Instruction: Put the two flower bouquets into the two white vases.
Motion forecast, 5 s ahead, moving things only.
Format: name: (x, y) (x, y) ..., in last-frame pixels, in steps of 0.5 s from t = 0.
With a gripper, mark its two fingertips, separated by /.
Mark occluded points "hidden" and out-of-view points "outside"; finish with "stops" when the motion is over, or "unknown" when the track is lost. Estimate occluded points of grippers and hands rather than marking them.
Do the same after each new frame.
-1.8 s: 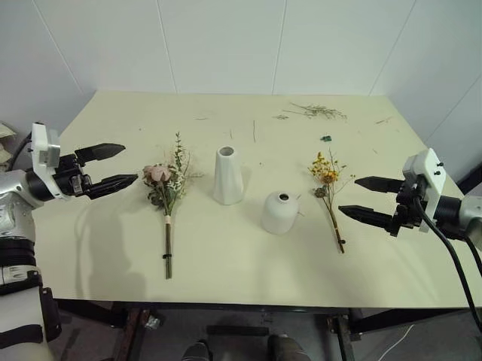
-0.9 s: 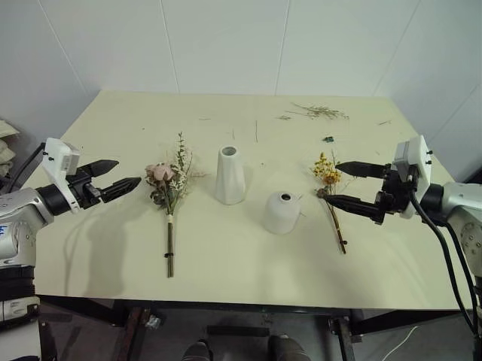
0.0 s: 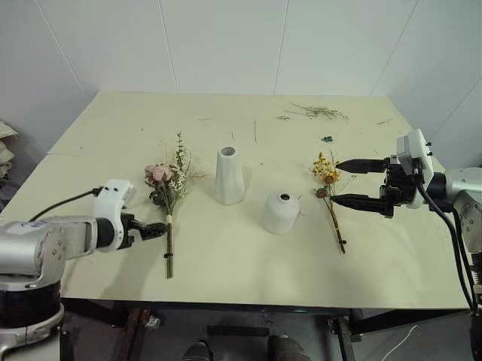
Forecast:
pink rose bouquet: (169, 194) (172, 193) (172, 193) (161, 153) (170, 70) (192, 16) (208, 26) (210, 35) (218, 43) (225, 55) (232, 68)
left gripper: (156, 226)/(168, 228) (175, 226)/(180, 225) (180, 224)/(183, 222) (165, 190)/(168, 188) (176, 104)/(181, 103) (202, 45)/(208, 45) (220, 59)/(224, 61) (222, 75)/(227, 77) (228, 88)/(233, 91) (232, 103)/(237, 106) (235, 119)/(239, 122)
right gripper: (335, 166)/(329, 198) (334, 167)/(329, 197) (334, 166)/(329, 197) (337, 164)/(332, 195) (351, 157)/(341, 187) (363, 153)/(349, 184) (370, 159)/(354, 190) (371, 159)/(354, 190) (371, 160)/(354, 191) stops

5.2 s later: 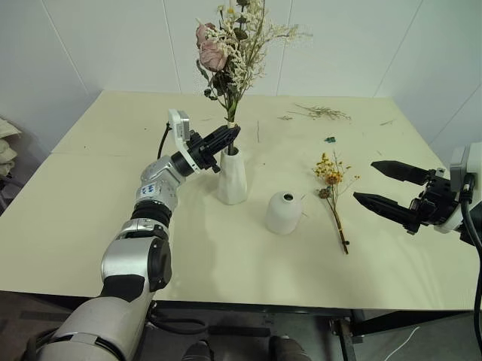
pink rose bouquet: (234, 74) (235, 83) (234, 92) (230, 98) (235, 97) (230, 97) (228, 97) stops
yellow flower bouquet: (330, 194) (330, 194) (330, 194) (330, 194) (330, 194) (330, 194) (328, 187) (340, 72) (297, 91) (286, 98) (293, 101)
left gripper: (236, 126)/(240, 128) (218, 134)/(223, 146) (196, 145)/(201, 167) (170, 164)/(175, 195) (134, 171)/(133, 210) (121, 155)/(123, 201) (129, 151)/(129, 195) (142, 149)/(140, 190) (143, 147)/(141, 186) (143, 150)/(141, 188) (142, 152)/(140, 190)
right gripper: (370, 164)/(352, 194) (367, 174)/(349, 202) (362, 187)/(344, 211) (358, 205)/(339, 224) (351, 216)/(329, 229) (334, 221)/(329, 221) (338, 211)/(334, 211) (319, 132)/(314, 135) (286, 156)/(282, 158) (276, 157)/(271, 160) (279, 159)/(275, 162)

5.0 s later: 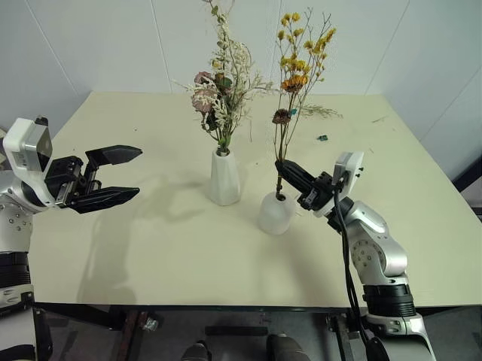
yellow flower bouquet: (293, 101) (296, 96) (297, 97) (292, 97) (290, 96) (291, 110) (286, 117) (280, 117) (280, 116) (279, 115) (279, 130)
right gripper: (279, 159)/(275, 162) (282, 158)/(278, 161) (283, 158)/(279, 161) (282, 156)/(277, 159) (280, 156)/(276, 159) (282, 165)/(276, 168) (279, 171)/(274, 174) (276, 170)/(271, 173) (276, 170)/(271, 173) (276, 169)/(271, 172) (276, 177)/(271, 180)

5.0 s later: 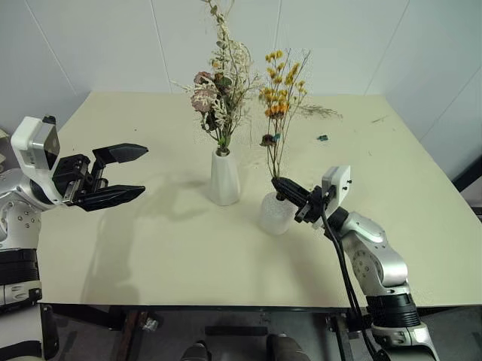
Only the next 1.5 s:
yellow flower bouquet: (279, 130) (281, 141) (280, 148) (281, 147)
right gripper: (276, 177)/(271, 180) (281, 187)/(276, 190) (299, 183)/(287, 201) (325, 184)/(309, 212)

